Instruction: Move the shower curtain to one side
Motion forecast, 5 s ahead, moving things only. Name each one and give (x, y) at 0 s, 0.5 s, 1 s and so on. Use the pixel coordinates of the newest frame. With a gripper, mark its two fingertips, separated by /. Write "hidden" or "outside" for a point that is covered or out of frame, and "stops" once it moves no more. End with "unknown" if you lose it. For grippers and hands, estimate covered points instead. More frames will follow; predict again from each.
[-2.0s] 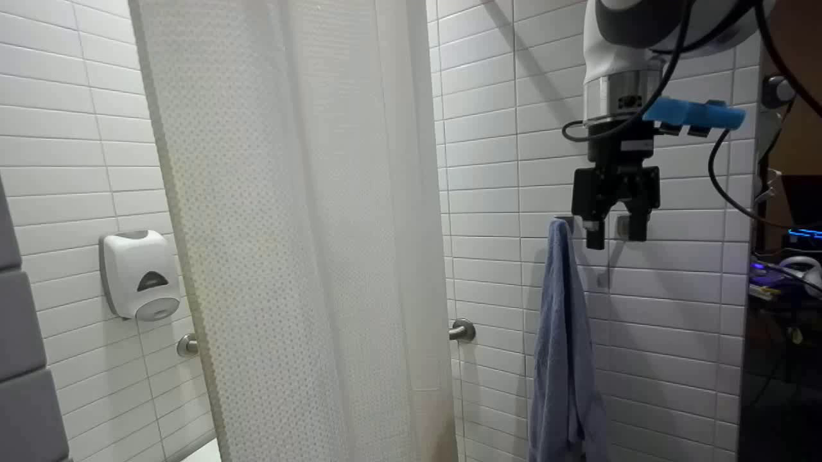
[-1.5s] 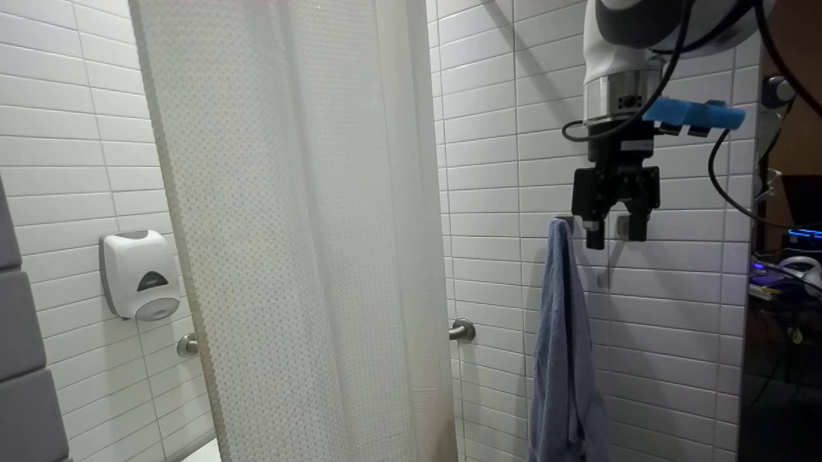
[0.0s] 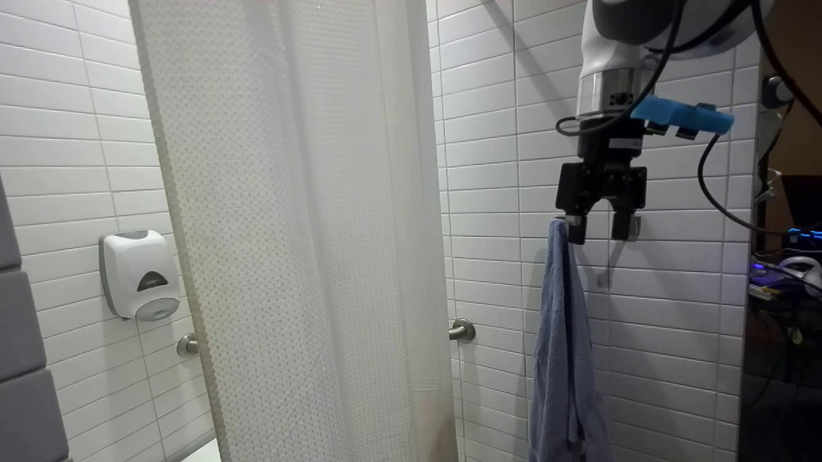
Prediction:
black robot gripper: (577, 241)/(619, 237) (501, 230)/(544, 227) (478, 234)/(519, 225) (475, 235)/(516, 225) (475, 235)/(516, 225) (461, 229)/(500, 217) (447, 234)/(482, 225) (443, 226)/(476, 217) (439, 220)/(470, 212) (430, 224)/(460, 219) (421, 221)/(443, 221)

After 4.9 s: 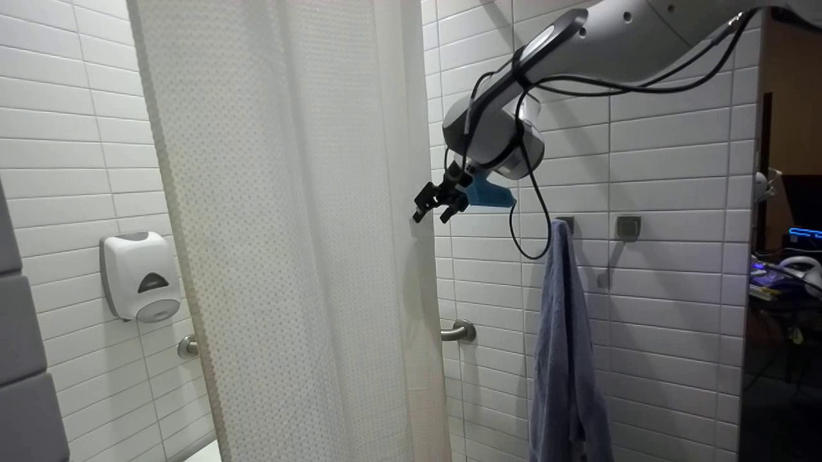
white shower curtain: (303, 227) (304, 227) (305, 227) (306, 227) (308, 227) (305, 227) (301, 226) (302, 226) (299, 226) (292, 225) (285, 225)
black robot gripper: (416, 221)/(443, 221) (433, 222)/(444, 223) (439, 221)/(442, 218) (443, 220)/(440, 212) (445, 217)/(436, 204) (437, 217)/(426, 204) (429, 219)/(422, 209) (427, 216)/(422, 210) (419, 217)/(415, 212) (402, 218)/(398, 213) (385, 219)/(381, 214)

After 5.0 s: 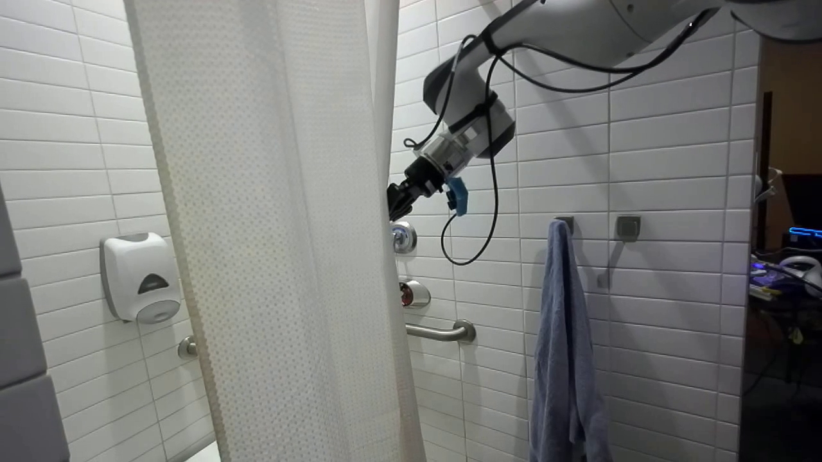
white shower curtain: (285, 225) (277, 225) (269, 225) (262, 225) (254, 226) (253, 226) (256, 226) stops
black robot gripper: (385, 219)/(381, 214) (373, 223)/(369, 218) (367, 225)/(363, 219) (361, 226)/(358, 221) (356, 227)/(352, 222) (356, 228)/(352, 223) (357, 228)/(353, 222) (357, 228)/(353, 222) (365, 228)/(361, 222) stops

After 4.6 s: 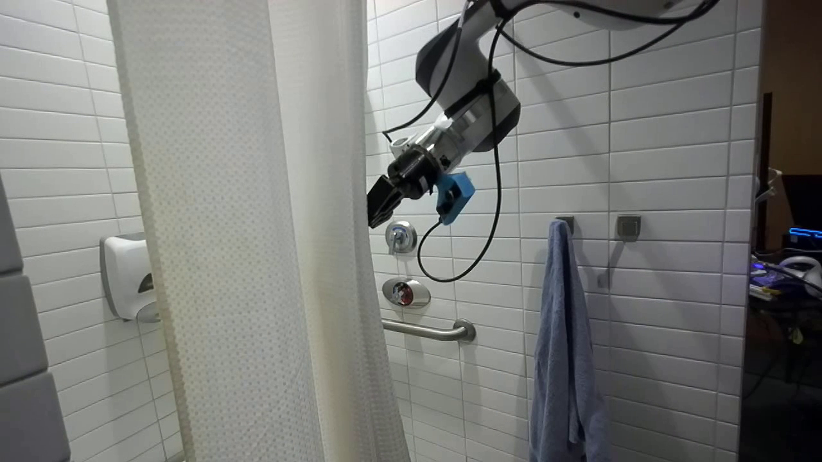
white shower curtain: (261, 226) (261, 226) (261, 227) (218, 234) (140, 241) (66, 244) (62, 244) (80, 240) (98, 237) (114, 234) (118, 234)
black robot gripper: (369, 227)/(363, 222) (368, 227)/(363, 221) (368, 226)/(363, 221) (283, 239)/(281, 234) (138, 255)/(136, 247) (15, 259)/(11, 248) (10, 259)/(6, 249) (56, 259)/(69, 252) (102, 259)/(131, 254) (140, 259)/(183, 257) (149, 260)/(190, 258)

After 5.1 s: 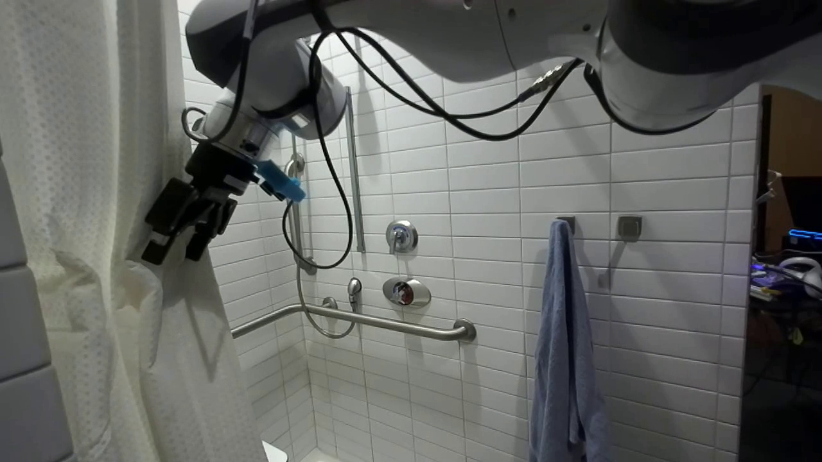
white shower curtain: (118, 234) (134, 235) (150, 235) stops
black robot gripper: (150, 261)/(191, 258) (223, 250)/(254, 247) (297, 239)/(317, 237) (366, 219)/(378, 216) (412, 191)/(428, 185) (431, 182)/(453, 175) (440, 183)/(463, 176) (455, 186)/(475, 178) (486, 160)/(510, 153) (483, 138)/(524, 136) (501, 165)/(547, 156)

